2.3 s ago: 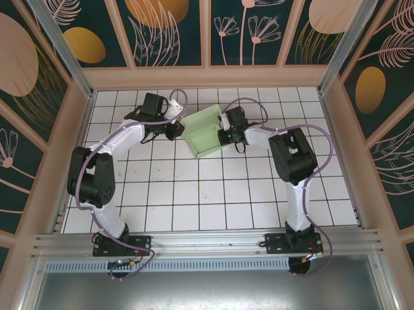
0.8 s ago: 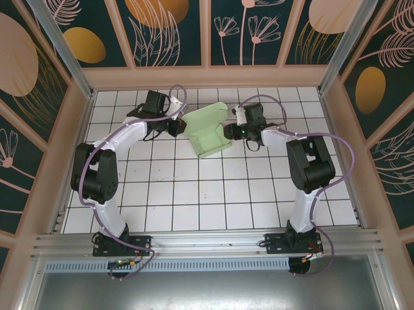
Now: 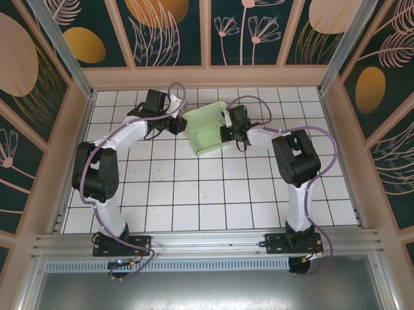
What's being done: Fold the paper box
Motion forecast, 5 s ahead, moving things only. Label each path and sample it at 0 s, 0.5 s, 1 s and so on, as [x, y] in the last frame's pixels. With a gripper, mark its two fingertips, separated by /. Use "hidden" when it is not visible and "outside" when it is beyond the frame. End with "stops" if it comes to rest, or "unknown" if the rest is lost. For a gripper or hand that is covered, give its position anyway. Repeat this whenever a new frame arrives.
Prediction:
light green paper box: [207, 128] [208, 121] [205, 115] [206, 120] [207, 122] [207, 122] [208, 121] [208, 121] [204, 121] [203, 120] [198, 121]
robot's left gripper: [185, 125]/[186, 125] [166, 125]/[182, 123] [156, 131]/[175, 127] [172, 135]/[183, 131] [186, 136]/[191, 134] [191, 134]/[192, 133] [191, 132]/[193, 132] [191, 132]/[192, 132] [188, 133]/[189, 133] [188, 139]/[189, 139] [182, 139]/[183, 139]
robot's right gripper: [224, 132]/[224, 132] [226, 131]/[227, 130] [223, 128]/[223, 128] [225, 133]/[225, 133] [224, 134]/[225, 133] [223, 134]/[224, 134] [224, 134]/[224, 134] [224, 134]/[224, 134] [222, 134]/[223, 134] [220, 135]/[221, 134] [216, 134]/[216, 134]

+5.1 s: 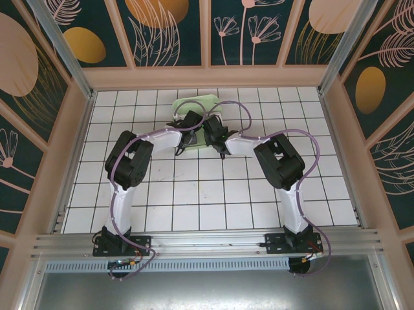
light green paper box: [197, 121] [199, 122] [201, 123] [203, 124] [205, 125] stops
robot's left gripper: [182, 139]/[182, 139] [181, 139]/[185, 139] [183, 139]/[188, 138] [181, 138]/[190, 136] [179, 142]/[193, 139] [185, 142]/[201, 139] [156, 112]/[176, 113] [156, 103]/[176, 107] [158, 107]/[177, 111] stops
robot's right gripper: [215, 134]/[216, 134] [215, 134]/[216, 133] [214, 139]/[220, 138] [211, 142]/[224, 141] [212, 135]/[226, 135] [218, 128]/[232, 127] [232, 114]/[244, 109] [229, 102]/[236, 93] [225, 115]/[228, 110] [226, 116]/[228, 112] [227, 116]/[228, 114]

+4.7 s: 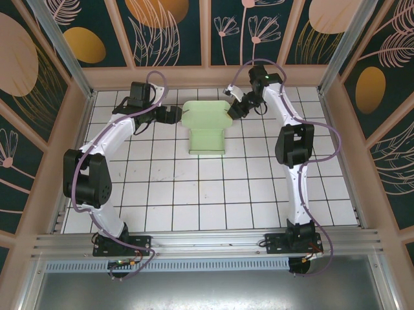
robot's left gripper: [159, 110]/[178, 113] [159, 110]/[178, 113] [167, 110]/[184, 118] [175, 105]/[184, 112] [179, 115]/[182, 119] [183, 120]/[184, 121] [184, 120]/[184, 120] [187, 112]/[187, 112] [189, 109]/[189, 109] stops
robot's right gripper: [227, 116]/[228, 113] [227, 115]/[227, 114] [227, 114]/[227, 114] [225, 115]/[225, 115] [225, 115]/[225, 115] [225, 115]/[225, 115] [225, 115]/[225, 115] [225, 109]/[225, 109] [225, 111]/[225, 111] [228, 107]/[228, 107] [226, 113]/[226, 113]

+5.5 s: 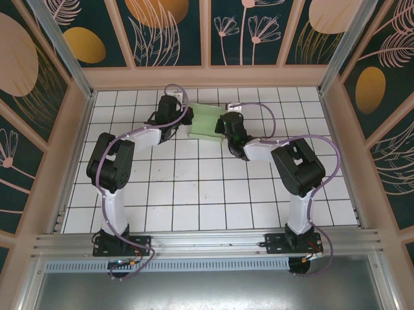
light green paper box: [207, 122] [206, 125] [206, 127] [206, 128] [205, 133] [202, 137] [202, 137] [202, 137] [203, 139] [204, 140] [206, 140]
robot's left gripper: [191, 111]/[191, 111] [190, 115]/[190, 115] [190, 117]/[190, 117] [191, 118]/[191, 118] [189, 125]/[190, 125] [186, 134]/[186, 134] [185, 135]/[185, 135] [184, 135]/[184, 135] [185, 136]/[185, 136] [179, 141]/[188, 142] [162, 138]/[179, 139]
robot's right gripper: [224, 116]/[224, 116] [223, 119]/[224, 119] [224, 120]/[224, 120] [224, 121]/[224, 122] [223, 129]/[223, 129] [220, 137]/[220, 137] [213, 140]/[226, 139] [220, 138]/[235, 136] [217, 116]/[232, 117] [214, 132]/[228, 133] [214, 139]/[228, 141]

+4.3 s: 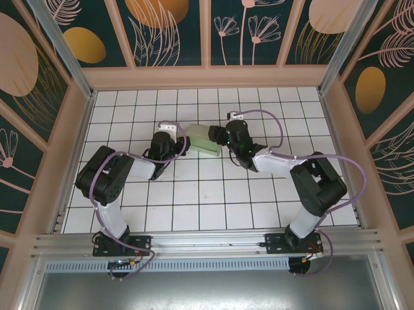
light green paper box: [204, 139] [206, 140] [207, 140] [208, 140] [209, 139] [209, 139] [207, 137] [207, 134] [207, 130] [207, 127] [204, 128]
robot's left gripper: [182, 137]/[188, 138] [167, 146]/[181, 147] [170, 123]/[186, 122] [187, 137]/[195, 136] [189, 137]/[193, 137] [190, 137]/[192, 136] [188, 137]/[189, 136] [188, 137]/[189, 137] [177, 137]/[185, 135] [182, 129]/[201, 145] [175, 128]/[190, 142]
robot's right gripper: [213, 127]/[228, 129] [214, 136]/[228, 137] [218, 142]/[228, 143] [220, 141]/[232, 141] [225, 137]/[239, 139] [229, 135]/[239, 140] [222, 137]/[230, 145] [218, 135]/[222, 140] [218, 133]/[221, 137] [220, 126]/[223, 129] [221, 128]/[223, 132]

